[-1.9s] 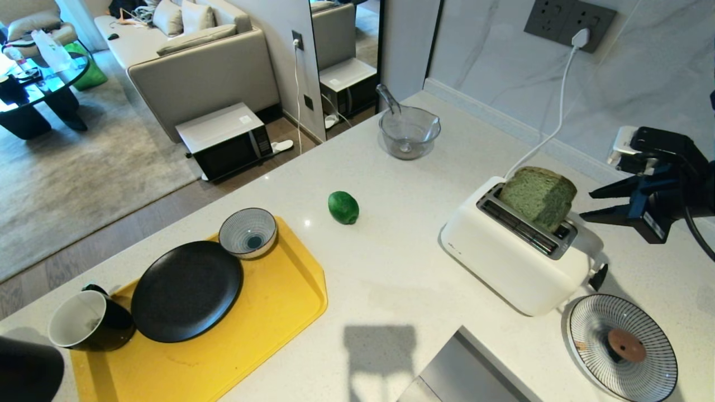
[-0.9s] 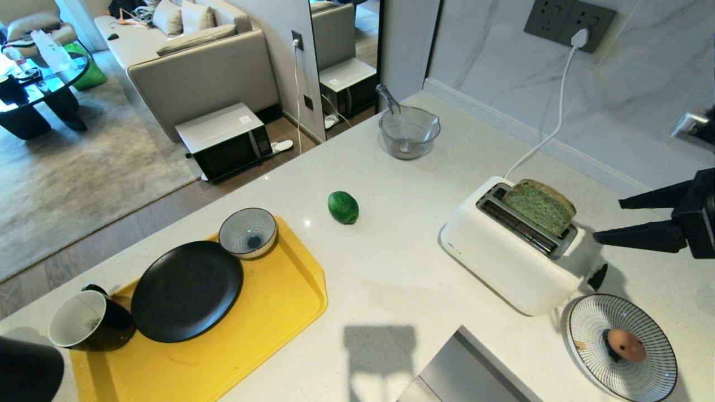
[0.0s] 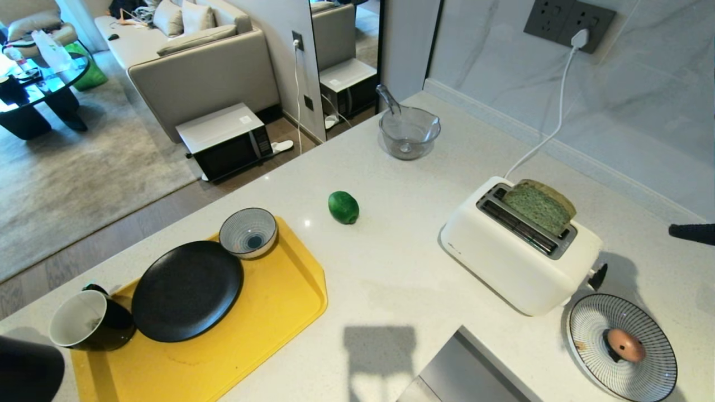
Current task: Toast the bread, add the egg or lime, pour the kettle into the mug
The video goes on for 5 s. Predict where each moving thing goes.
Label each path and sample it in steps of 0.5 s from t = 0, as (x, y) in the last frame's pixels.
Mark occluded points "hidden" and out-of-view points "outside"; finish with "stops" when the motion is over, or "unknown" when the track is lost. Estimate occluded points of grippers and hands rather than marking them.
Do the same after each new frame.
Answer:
black toaster lever: (598, 277) (598, 277) (598, 277) (598, 277) (598, 277) (595, 279) (591, 283) (586, 287) stops
robot's right gripper: (700, 233) (676, 253) (643, 262) (632, 283) (624, 281) (614, 282) (606, 286) (601, 295) stops

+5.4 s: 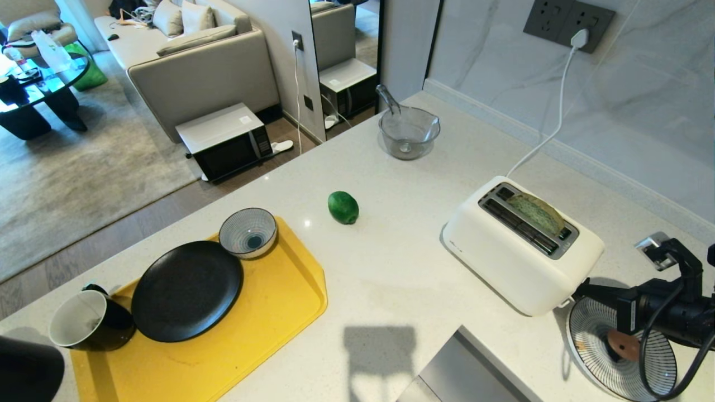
black toaster lever: (582, 290) (582, 290) (582, 290) (587, 287) (592, 283) (595, 280) stops
robot's right gripper: (596, 295) (596, 294) (596, 294) (597, 293) (603, 290) (628, 286) (659, 273) (696, 251) (693, 249) (679, 234) (635, 227)

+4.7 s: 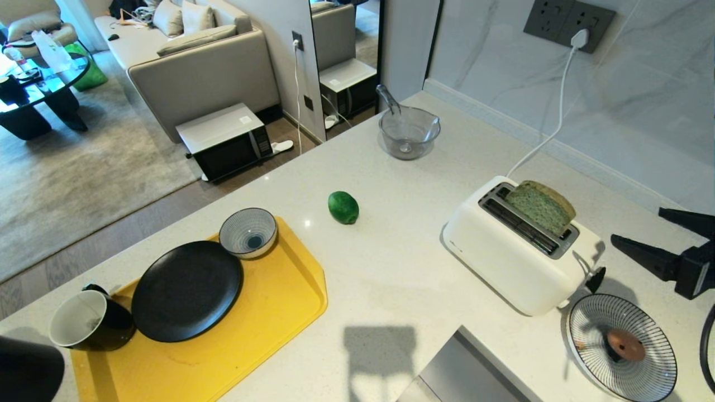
slice of green bread: (535, 216) (535, 216) (535, 216) (535, 216) (535, 216) (560, 197) (602, 166) (644, 135) (662, 122) (668, 121) (666, 128)
robot's right gripper: (658, 233) (619, 219) (594, 212) (577, 213) (573, 212) (581, 209) (613, 195) (702, 145) outside stops

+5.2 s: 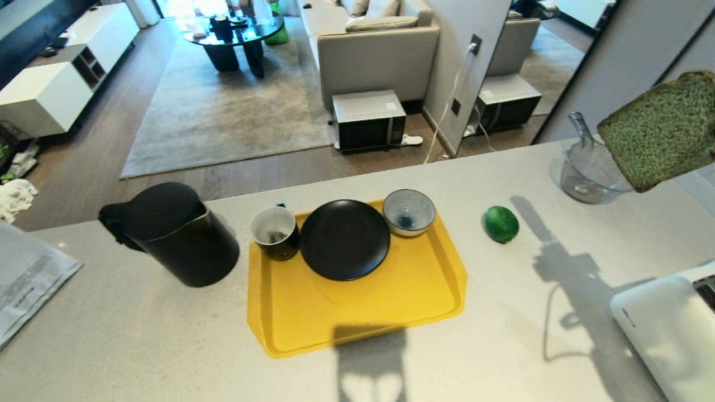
slice of green bread: (665, 131) (651, 139) (569, 169) (468, 216) (414, 239) (385, 240) (359, 241) (356, 238) (364, 244) (370, 249) (374, 253)
robot's right gripper: outside outside (638, 188) (498, 206) (433, 237) (391, 250) (369, 241) (362, 236) (377, 242) (395, 246) (401, 248)

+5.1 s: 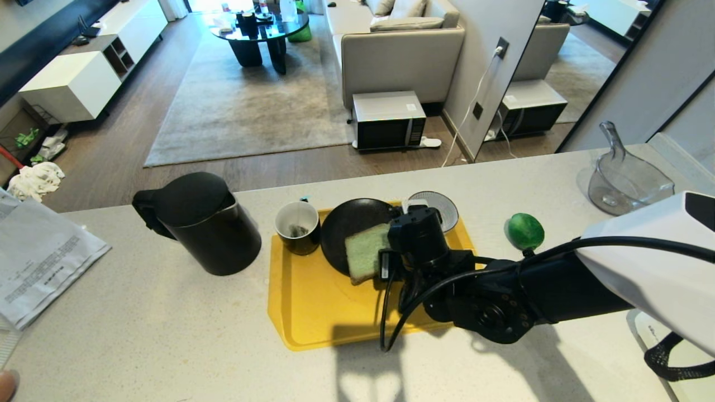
robot's right gripper: (402, 250) (405, 256) (404, 256) (407, 255) (439, 261) (510, 236) (633, 195) outside stops

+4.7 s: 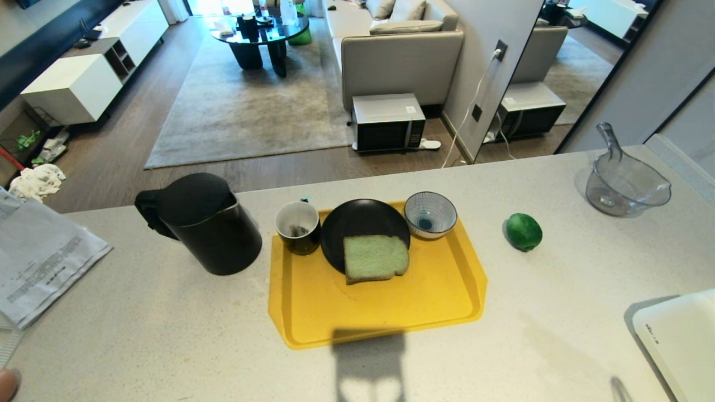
slice of green bread: (377, 259) (377, 259) (377, 259) (377, 259) (377, 259) (377, 259) (377, 259) (376, 258) (374, 243) (373, 236) (373, 236)

